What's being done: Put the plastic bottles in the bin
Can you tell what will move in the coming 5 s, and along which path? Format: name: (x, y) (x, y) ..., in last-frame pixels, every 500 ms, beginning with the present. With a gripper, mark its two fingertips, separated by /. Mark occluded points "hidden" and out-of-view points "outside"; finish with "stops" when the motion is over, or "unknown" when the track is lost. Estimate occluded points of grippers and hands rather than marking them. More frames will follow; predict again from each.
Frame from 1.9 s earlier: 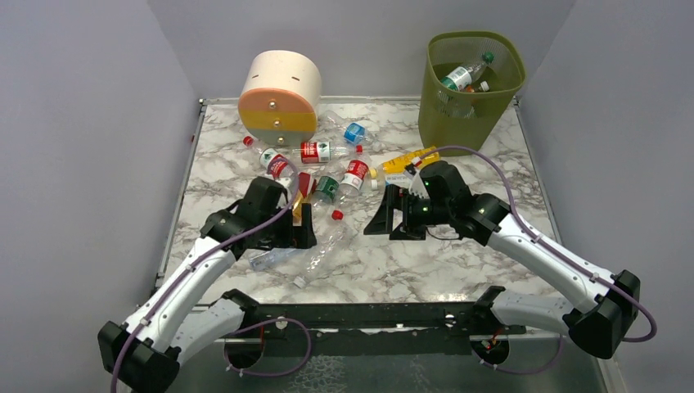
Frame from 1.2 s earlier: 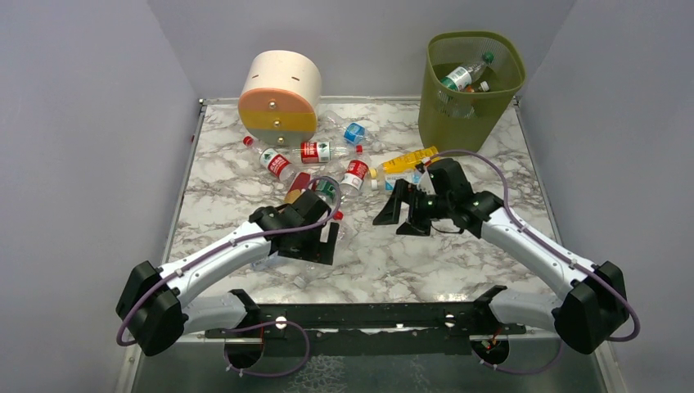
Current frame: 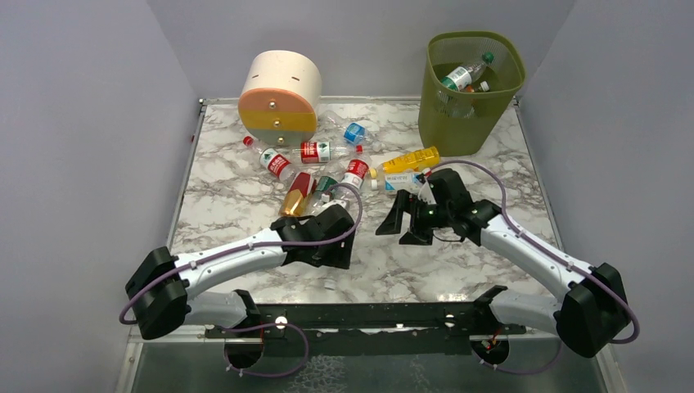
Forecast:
clear unlabeled bottle with white cap: (339, 249) (362, 244) (367, 239) (370, 232) (380, 214) (395, 183) (430, 118) (479, 64) (495, 50) (481, 81) (482, 82)
left gripper: (354, 231)/(332, 229) (367, 225)/(349, 222) (371, 221)/(353, 220) (377, 217)/(355, 215) (374, 205)/(350, 203) (340, 189)/(316, 190) (345, 195)/(322, 195) (350, 195)/(328, 195) (347, 188)/(326, 188) (343, 185)/(321, 184) (332, 180)/(312, 180)
right gripper: (376, 233)/(399, 243) (368, 212)/(390, 223) (367, 213)/(389, 222) (371, 212)/(388, 220) (371, 199)/(387, 205) (391, 157)/(409, 165) (435, 97)/(450, 114) (497, 42)/(506, 66) (521, 24)/(525, 49) (514, 31)/(517, 56) (497, 53)/(504, 77)

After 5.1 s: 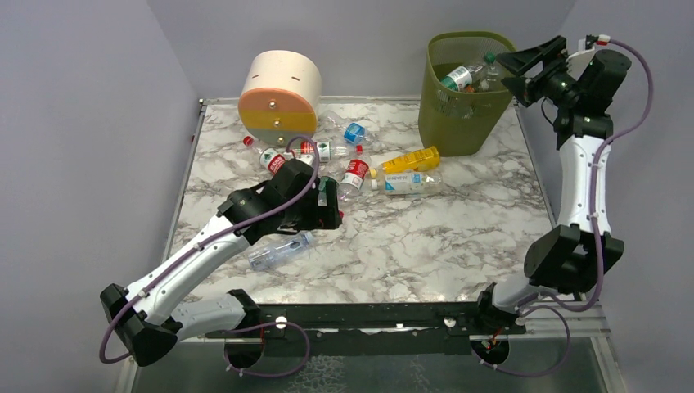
red-label bottle with red cap: (351, 183) (351, 183) (351, 183) (352, 183) (355, 183) (356, 182) (362, 163) (378, 172) (378, 174) (379, 173) (389, 159)
left gripper: (331, 179)/(311, 179) (323, 179)/(303, 180) (348, 166)/(328, 166) (365, 174)/(346, 172) (371, 170)/(351, 166) (371, 169)/(353, 165) (369, 154)/(351, 151) (384, 162)/(366, 158) (382, 164)/(366, 159) (383, 163)/(367, 158) (380, 157)/(363, 153)
right gripper: (494, 56)/(502, 80) (453, 109)/(463, 127) (442, 125)/(454, 141) (442, 126)/(454, 142) (441, 127)/(454, 143) (439, 127)/(452, 144) (426, 132)/(440, 147) (395, 130)/(409, 146) (386, 140)/(401, 154) (384, 144)/(398, 156) (392, 135)/(406, 147)

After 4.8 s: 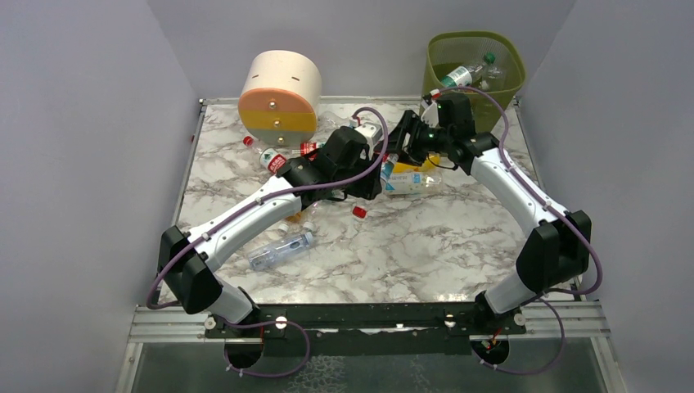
red-label bottle with red cap: (381, 170) (407, 135) (447, 75) (479, 51) (480, 78) (464, 95) stops
left gripper: (384, 162)/(368, 157) (373, 146)/(352, 145) (361, 150)/(339, 149) (347, 155)/(326, 155) (329, 152)/(308, 154) (317, 154)/(297, 157) (316, 160)/(296, 163) (321, 179)/(301, 180) (327, 200)/(308, 200) (352, 167)/(333, 166) (356, 173)/(333, 170)
right gripper: (385, 145)/(398, 156) (408, 113)/(423, 128) (457, 50)/(472, 72) (498, 26)/(509, 50) (504, 32)/(516, 57) (504, 35)/(519, 59) (434, 99)/(456, 115) (398, 146)/(423, 156) (375, 184)/(400, 190) stops

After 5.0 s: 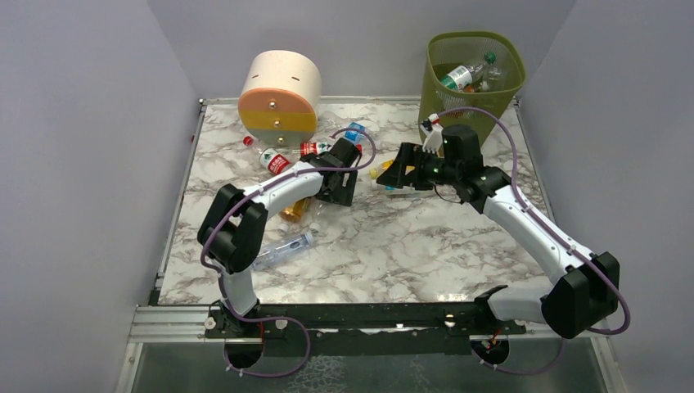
green-label bottle with white cap: (327, 195) (330, 195) (334, 192) (343, 184) (345, 178) (348, 174) (354, 174) (357, 168) (398, 133) (466, 74) (496, 49)
left gripper: (356, 173)/(333, 170) (353, 175)/(332, 172) (350, 172)/(331, 170) (347, 161)/(332, 162) (339, 155)/(328, 160) (338, 151)/(329, 159) (343, 155)/(332, 162) (348, 155)/(329, 159) (344, 145)/(323, 148) (338, 144)/(318, 146) (337, 150)/(316, 152)
right gripper: (376, 181)/(400, 187) (378, 183)/(402, 188) (376, 180)/(399, 187) (370, 173)/(391, 183) (363, 167)/(380, 186) (360, 157)/(368, 182) (356, 147)/(368, 172) (353, 143)/(369, 164) (396, 111)/(414, 130) (476, 50)/(490, 73) (511, 20)/(522, 46)

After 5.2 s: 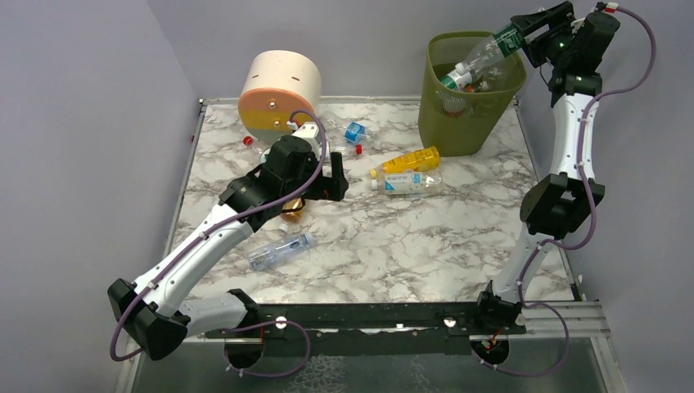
green-label bottle with white cap: (497, 48) (493, 67) (477, 82) stops
amber bottle with red and gold label: (297, 199) (297, 199) (297, 199) (297, 199) (297, 199) (298, 199) (304, 200) (308, 193) (338, 181) (364, 185) (368, 185)
left gripper: (336, 152)/(316, 154) (333, 154)/(312, 156) (330, 156)/(309, 157) (322, 161)/(304, 162) (314, 163)/(294, 164) (314, 168)/(291, 169) (318, 175)/(295, 175) (318, 169)/(299, 169) (346, 158)/(330, 157) (368, 163)/(353, 159) (372, 164)/(358, 160)
right gripper: (511, 17)/(523, 45) (511, 27)/(524, 56) (519, 27)/(530, 56) (493, 65)/(508, 91) (466, 91)/(482, 111) (454, 100)/(471, 118) (446, 110)/(463, 128) (439, 120)/(454, 138) (397, 138)/(416, 150) (371, 147)/(391, 158) (369, 152)/(389, 162)

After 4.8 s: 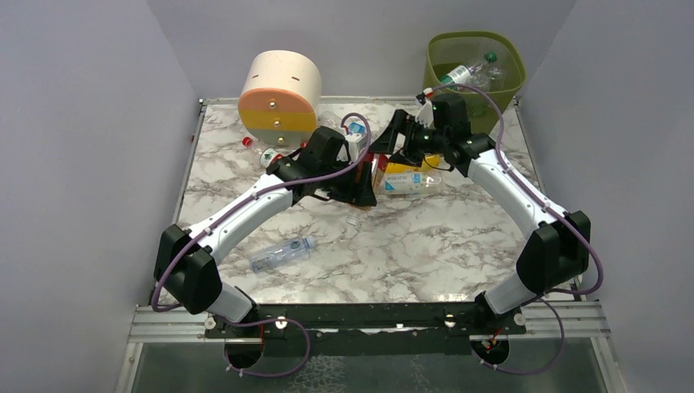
amber bottle with red and gold label: (368, 185) (370, 185) (370, 179) (408, 128) (455, 64) (468, 59) (467, 64) stops
left gripper: (371, 164)/(357, 160) (374, 164)/(359, 160) (375, 160)/(355, 158) (363, 161)/(342, 160) (348, 163)/(326, 164) (346, 163)/(325, 164) (346, 162)/(324, 164) (342, 162)/(321, 163) (337, 167)/(316, 169) (335, 175)/(315, 176) (335, 176)/(314, 177)
right gripper: (369, 150)/(389, 161) (370, 155)/(388, 163) (367, 150)/(386, 159) (412, 99)/(431, 116) (469, 37)/(487, 62) (489, 35)/(505, 62) (495, 45)/(510, 72) (480, 71)/(496, 93) (434, 137)/(456, 152) (421, 146)/(442, 160) (407, 166)/(429, 177)

